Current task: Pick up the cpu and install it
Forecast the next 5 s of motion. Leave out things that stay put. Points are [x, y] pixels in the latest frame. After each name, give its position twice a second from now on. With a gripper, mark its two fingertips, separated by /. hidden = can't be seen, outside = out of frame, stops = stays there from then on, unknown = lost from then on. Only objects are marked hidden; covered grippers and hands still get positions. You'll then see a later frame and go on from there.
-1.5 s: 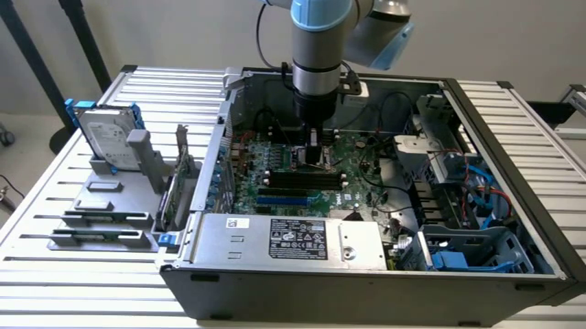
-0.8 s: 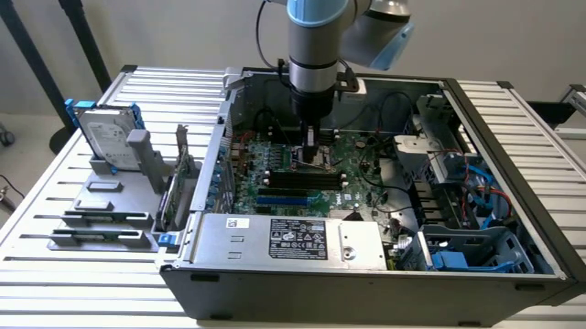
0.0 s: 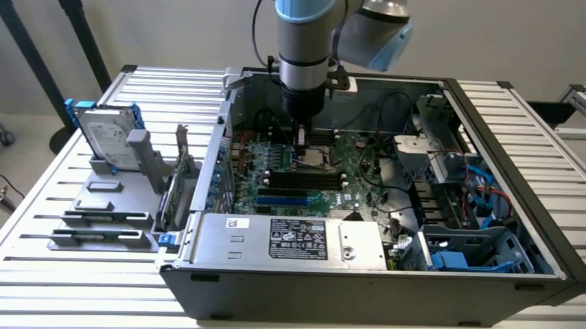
gripper: [300, 154]/[300, 154] [294, 153]/[294, 153] [291, 153]/[291, 152] [291, 153]/[291, 152] [291, 153]/[291, 152] [292, 153]/[292, 152] [302, 152]/[302, 152] [314, 147]/[314, 146] [326, 140]/[326, 140] [338, 135]/[337, 135] [349, 135]/[349, 135]

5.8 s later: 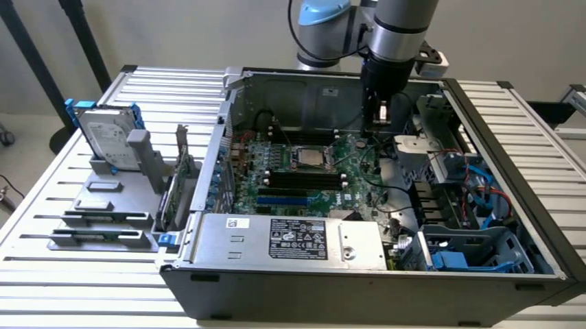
gripper: [365, 136]/[365, 136] [365, 140]/[365, 139] [364, 143]/[364, 143] [361, 144]/[361, 144] [354, 144]/[354, 144] [350, 144]/[350, 143] [347, 144]/[347, 144] [342, 145]/[342, 145] [337, 145]/[337, 145] [330, 145]/[330, 144] [324, 144]/[324, 144]

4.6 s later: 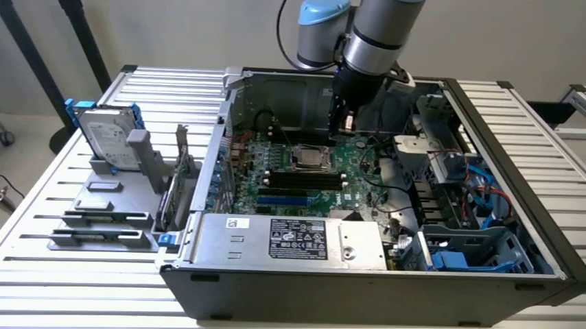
metal CPU socket load plate: [325, 147] [323, 148] [321, 148] [319, 149] [316, 149] [315, 150] [314, 152] [313, 152] [313, 153] stops
gripper: [329, 145]/[329, 144] [323, 144]/[323, 144] [316, 144]/[316, 144] [310, 145]/[310, 145] [305, 146]/[305, 145] [301, 146]/[301, 146] [298, 148]/[298, 147] [296, 148]/[296, 148] [295, 150]/[295, 149] stops

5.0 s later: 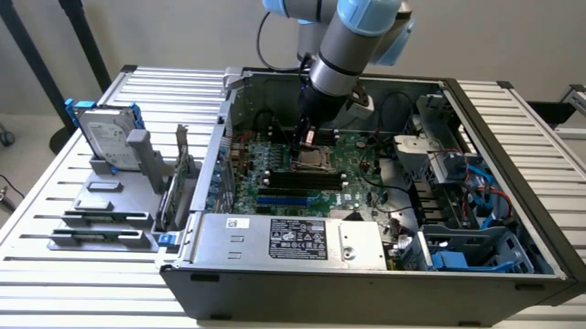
gripper: [294, 154]/[294, 154] [294, 155]/[294, 155] [293, 155]/[293, 155] [293, 154]/[293, 153] [290, 152]/[290, 152] [285, 151]/[285, 151] [283, 151]/[283, 150] [283, 151]/[283, 150] [283, 151]/[283, 150] [283, 150]/[283, 150] [282, 146]/[282, 145]

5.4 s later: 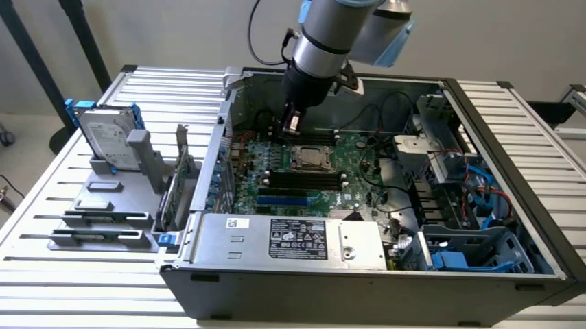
gripper: [280, 143]/[280, 142] [279, 142]/[279, 142] [279, 141]/[279, 141] [279, 141]/[280, 141] [280, 141]/[280, 141] [278, 139]/[278, 139] [273, 137]/[273, 137] [270, 136]/[270, 136] [270, 135]/[270, 135] [271, 132]/[271, 132] [271, 129]/[271, 129]

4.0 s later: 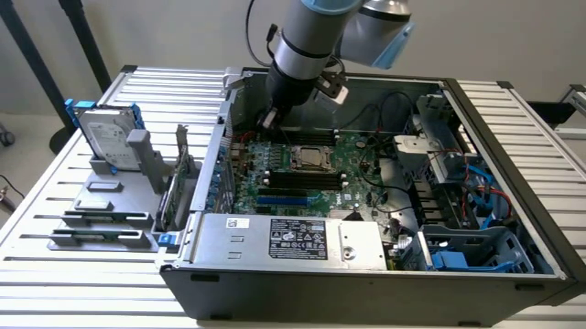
gripper: [270, 135]/[270, 135] [271, 132]/[271, 132] [271, 129]/[271, 129] [271, 127]/[272, 127] [269, 128]/[270, 127] [268, 128]/[268, 128] [270, 125]/[270, 125] [273, 124]/[273, 123] [275, 124]/[275, 124] [279, 124]/[279, 124] [282, 124]/[282, 123]

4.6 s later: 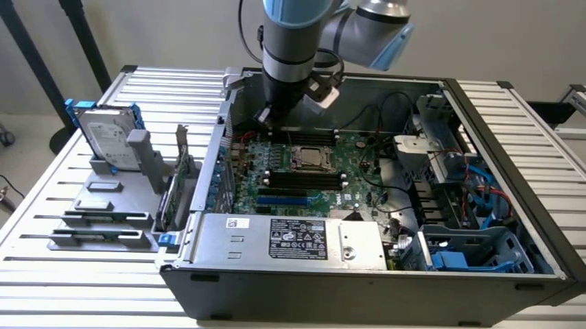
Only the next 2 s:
thin metal socket lever: [288, 132] [292, 132] [296, 133] [300, 134] [304, 134]
gripper: [279, 124]/[280, 124] [282, 123]/[282, 123] [284, 122]/[284, 122] [289, 123]/[289, 122] [292, 124]/[292, 123]

